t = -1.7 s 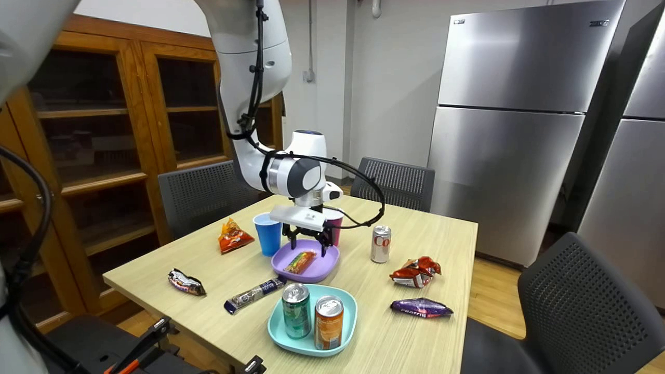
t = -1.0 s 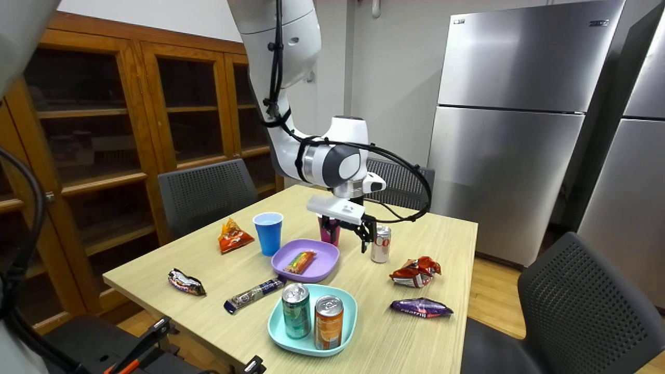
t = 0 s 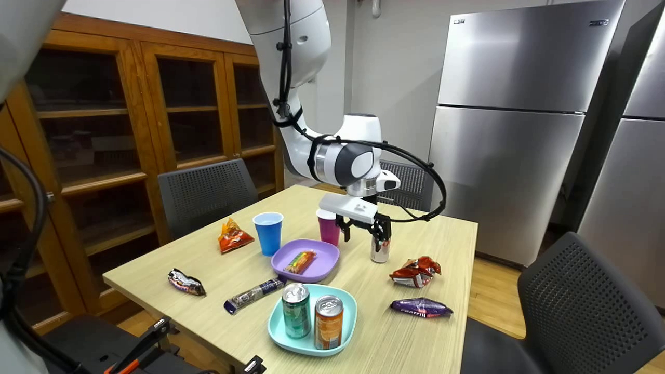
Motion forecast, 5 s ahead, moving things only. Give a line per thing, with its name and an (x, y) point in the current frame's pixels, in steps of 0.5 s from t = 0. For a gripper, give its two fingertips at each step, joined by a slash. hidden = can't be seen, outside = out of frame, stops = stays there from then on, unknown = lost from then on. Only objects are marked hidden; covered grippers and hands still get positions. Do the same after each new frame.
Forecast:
silver Diet Coke can: (380, 244) (380, 244) (380, 244) (380, 244) (380, 244) (380, 244) (380, 244) (380, 244) (386, 234) (381, 226) (355, 235)
gripper: (378, 250)/(348, 242) (380, 247)/(351, 239) (386, 239)/(358, 231) (393, 237)/(366, 229) (396, 240)/(370, 232) (396, 243)/(371, 235) (392, 243)/(375, 238) (393, 243)/(375, 238) (397, 233)/(379, 228) (395, 224)/(375, 219) (369, 232)/(348, 227)

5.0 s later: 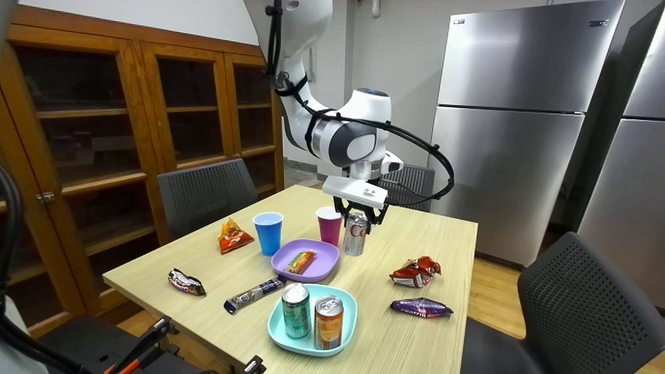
silver Diet Coke can: (355, 235) (345, 247) (337, 260) (330, 273) (327, 283) (326, 289) stops
gripper: (369, 232)/(348, 227) (359, 245)/(337, 240) (348, 256)/(326, 251) (343, 268)/(320, 263) (342, 277)/(319, 272) (340, 283)/(317, 278) (338, 286)/(316, 280) (347, 280)/(314, 271) (357, 259)/(325, 250) (386, 253)/(356, 240) (412, 269)/(384, 250)

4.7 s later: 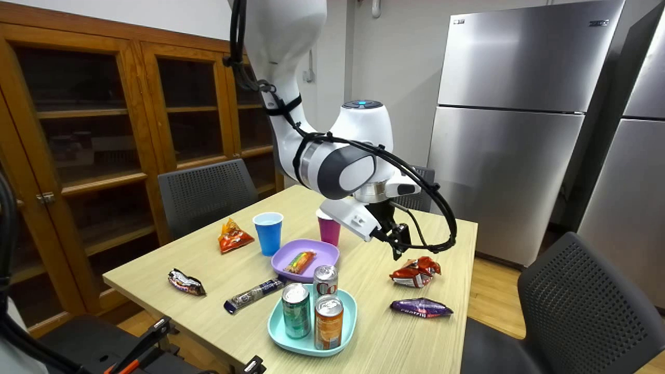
purple protein bar: (421, 308) (421, 308) (421, 308) (421, 308) (421, 308) (421, 308) (421, 308) (421, 308) (420, 309) (411, 289) (403, 268)
gripper: (397, 257)/(368, 241) (414, 273)/(387, 253) (415, 273)/(388, 253) (421, 277)/(396, 257) (433, 295)/(409, 273) (432, 308)/(410, 285) (434, 319)/(412, 296) (431, 323)/(415, 305) (426, 318)/(422, 314) (421, 310)/(418, 307) (418, 278)/(414, 276)

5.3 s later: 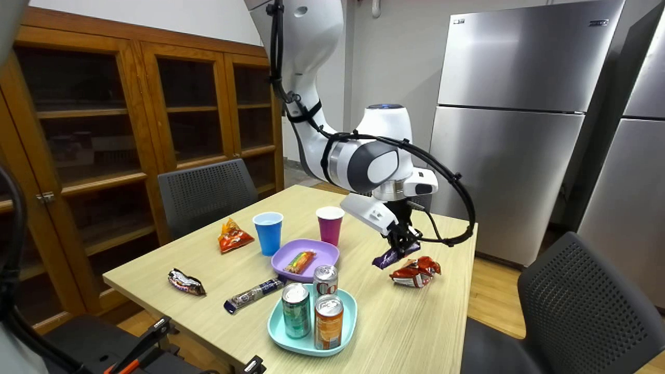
purple protein bar: (397, 255) (365, 242) (344, 245) (328, 250) (324, 257) stops
gripper: (402, 258)/(398, 256) (370, 244)/(366, 242) (346, 244)/(342, 243) (334, 247)/(330, 246) (328, 257)/(324, 256) (333, 258)/(319, 254) (348, 253)/(320, 246) (350, 252)/(322, 245) (350, 253)/(321, 246) (335, 246)/(308, 238) (313, 244)/(284, 236)

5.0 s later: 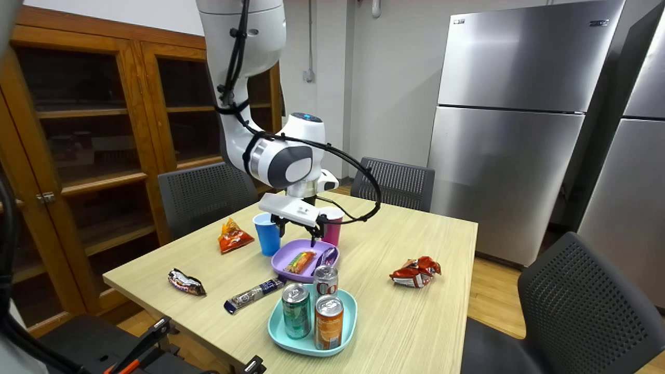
long dark nut bar: (255, 295) (255, 295) (255, 295) (255, 295) (255, 295) (255, 295) (255, 295) (255, 295) (255, 295) (253, 290) (251, 280)
gripper: (313, 244)/(284, 236) (280, 260)/(250, 250) (261, 268)/(234, 253) (262, 271)/(235, 255) (265, 284)/(238, 267) (266, 294)/(241, 277) (269, 296)/(244, 280) (269, 291)/(244, 276) (270, 293)/(246, 278) (265, 294)/(249, 284) (259, 292)/(254, 289)

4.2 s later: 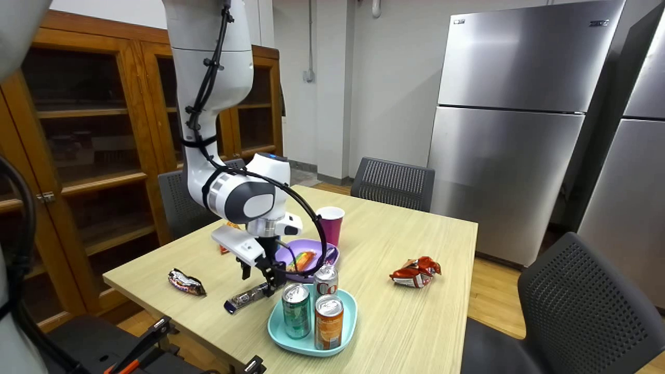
long dark nut bar: (255, 295) (252, 286) (250, 277) (248, 267) (257, 255) (271, 248) (283, 243) (286, 249) (290, 256) stops
gripper: (270, 294)/(246, 279) (262, 294)/(252, 287) (257, 290)/(251, 287) (252, 269)/(247, 266) (262, 256)/(256, 253) (277, 245)/(271, 242) (289, 243)/(283, 240) (293, 247)/(288, 244) (296, 253)/(287, 248) (309, 242)/(286, 231) (309, 243)/(282, 231)

